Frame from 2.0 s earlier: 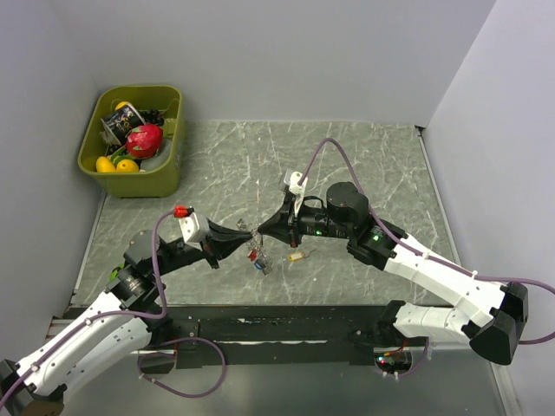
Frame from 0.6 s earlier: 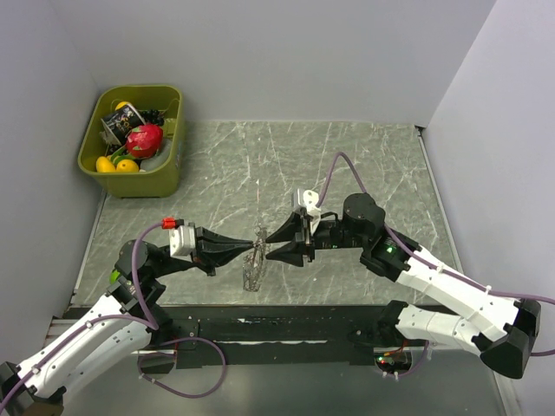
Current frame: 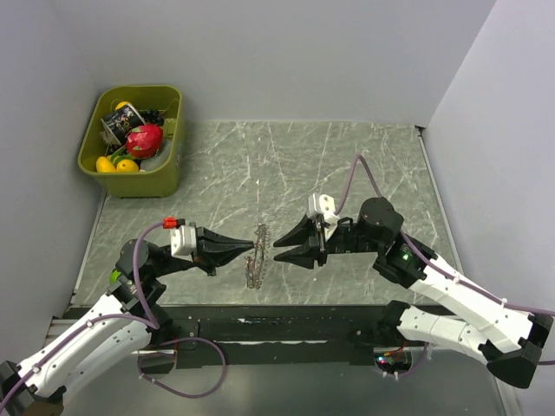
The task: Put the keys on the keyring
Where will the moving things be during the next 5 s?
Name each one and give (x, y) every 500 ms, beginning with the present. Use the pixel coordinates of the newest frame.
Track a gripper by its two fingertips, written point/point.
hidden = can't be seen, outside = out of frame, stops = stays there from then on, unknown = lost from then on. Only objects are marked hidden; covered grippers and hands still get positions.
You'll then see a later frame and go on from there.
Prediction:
large metal keyring with tagged keys: (258, 257) (258, 258) (258, 259) (258, 259) (258, 261) (258, 263) (262, 264) (264, 267) (258, 265) (258, 267) (261, 271)
robot's left gripper: (253, 243)/(253, 243) (254, 244)/(254, 244) (254, 245)/(254, 245) (254, 245)/(254, 245) (254, 245)/(254, 245) (254, 245)/(255, 246) (249, 225)/(253, 251) (260, 237)/(261, 252) (259, 241)/(260, 252) (258, 242)/(258, 254) (258, 247)/(258, 256)
robot's right gripper: (273, 256)/(273, 244) (266, 259)/(266, 248) (264, 258)/(263, 244) (262, 259)/(261, 242) (258, 252)/(258, 245) (257, 249)/(257, 249) (262, 248)/(262, 248) (264, 250)/(264, 250) (258, 246)/(258, 246) (258, 250)/(258, 250) (262, 256)/(262, 256)

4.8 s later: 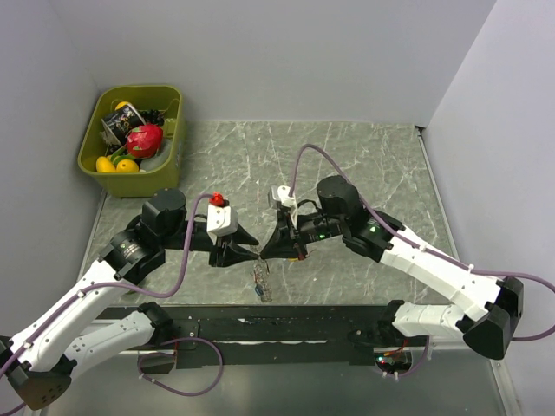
robot's left gripper: (258, 243)/(258, 256) (256, 259)/(256, 260) (257, 262)/(257, 262) (259, 254)/(259, 259) (260, 249)/(259, 260) (252, 243)/(252, 258) (259, 241)/(259, 256) (263, 243)/(263, 253) (263, 250)/(263, 256) stops

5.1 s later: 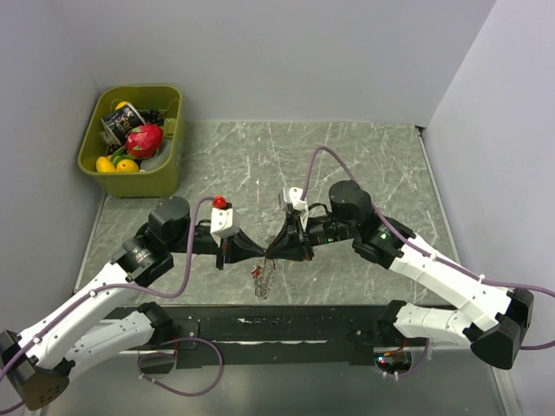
large metal keyring with tagged keys: (265, 268) (264, 265) (262, 262) (263, 260) (253, 267) (255, 264) (259, 259) (262, 260) stops
robot's left gripper: (265, 253)/(265, 253) (263, 249)/(263, 249) (258, 247)/(258, 247) (260, 248)/(260, 248) (260, 248)/(260, 248) (259, 246)/(259, 246) (260, 246)/(260, 246) (260, 246)/(260, 246) (261, 246)/(261, 246) (261, 247)/(261, 247) (251, 224)/(255, 244)
robot's right gripper: (266, 255)/(265, 252) (278, 260)/(277, 233) (272, 255)/(271, 236) (268, 259)/(267, 236) (263, 250)/(263, 249) (263, 248)/(263, 248) (274, 252)/(275, 232) (268, 249)/(268, 243) (265, 252)/(265, 244) (263, 248)/(263, 248) (266, 248)/(266, 248)

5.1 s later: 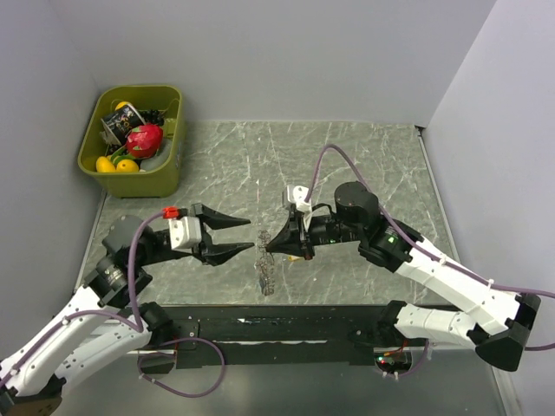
robot's left gripper: (251, 221)/(255, 241) (261, 246)/(261, 255) (261, 246)/(260, 260) (263, 245)/(262, 259) (265, 249)/(265, 249) (265, 245)/(265, 245) (262, 239)/(262, 239) (259, 235)/(259, 235) (259, 235)/(259, 235) (260, 245)/(260, 245) (259, 259)/(259, 259)
robot's right gripper: (265, 248)/(265, 248) (264, 250)/(264, 250) (264, 250)/(264, 250) (264, 250)/(264, 250) (265, 251)/(265, 251) (267, 250)/(267, 243) (267, 248)/(268, 238) (267, 244)/(267, 244) (266, 245)/(266, 245) (275, 248)/(277, 235) (274, 252)/(275, 238)

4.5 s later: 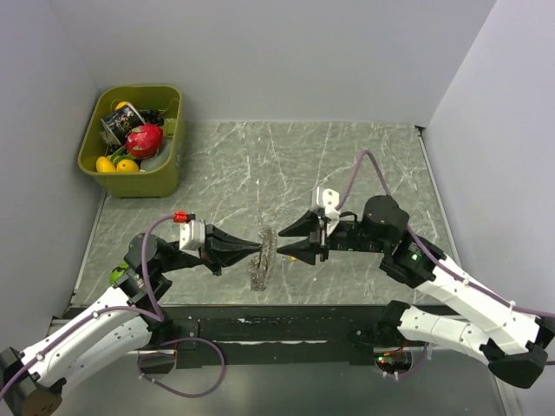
large metal keyring with tagged keys: (264, 259) (262, 266) (260, 272) (257, 272) (257, 272) (254, 275) (252, 278) (253, 274) (253, 280) (254, 293) (251, 296)
robot's left gripper: (260, 246)/(260, 246) (259, 259)/(259, 259) (259, 260)/(259, 260) (258, 260)/(258, 260) (259, 259)/(259, 259) (259, 259)/(259, 259) (256, 259)/(256, 259) (254, 260)/(254, 260) (253, 270)/(253, 270) (253, 277)/(253, 277) (251, 286)/(251, 286)
robot's right gripper: (276, 249)/(278, 234) (274, 252)/(275, 238) (269, 256)/(269, 251) (267, 262)/(267, 255) (264, 262)/(263, 251) (260, 261)/(260, 261) (260, 263)/(260, 259) (265, 265)/(265, 252) (267, 267)/(267, 243) (268, 267)/(267, 256) (266, 272)/(264, 256)

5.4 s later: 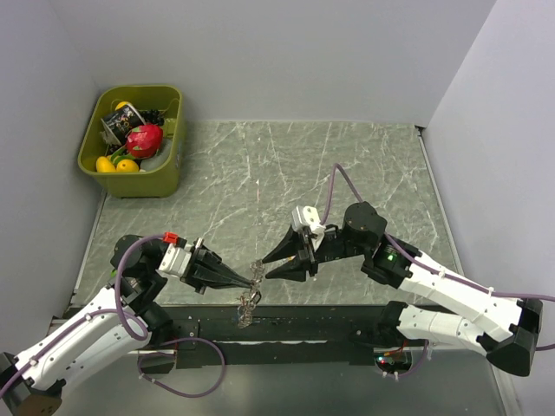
large metal keyring with tagged keys: (251, 294) (251, 296) (252, 307) (253, 318) (256, 307) (260, 296) (255, 292) (253, 295) (252, 303) (249, 308) (245, 303)
robot's left gripper: (252, 284)/(252, 284) (253, 283)/(253, 283) (254, 280)/(254, 280) (254, 280)/(254, 280) (253, 276)/(253, 276) (250, 269)/(250, 270) (247, 277)/(247, 277) (249, 277)/(249, 277) (246, 287)/(246, 287) stops
robot's right gripper: (264, 275)/(262, 262) (261, 273)/(259, 261) (259, 277)/(257, 265) (255, 273)/(255, 273) (260, 267)/(260, 267) (264, 262)/(264, 262) (265, 256)/(265, 256) (268, 266)/(268, 248) (271, 280)/(268, 266) (264, 284)/(261, 271) (261, 281)/(259, 259)

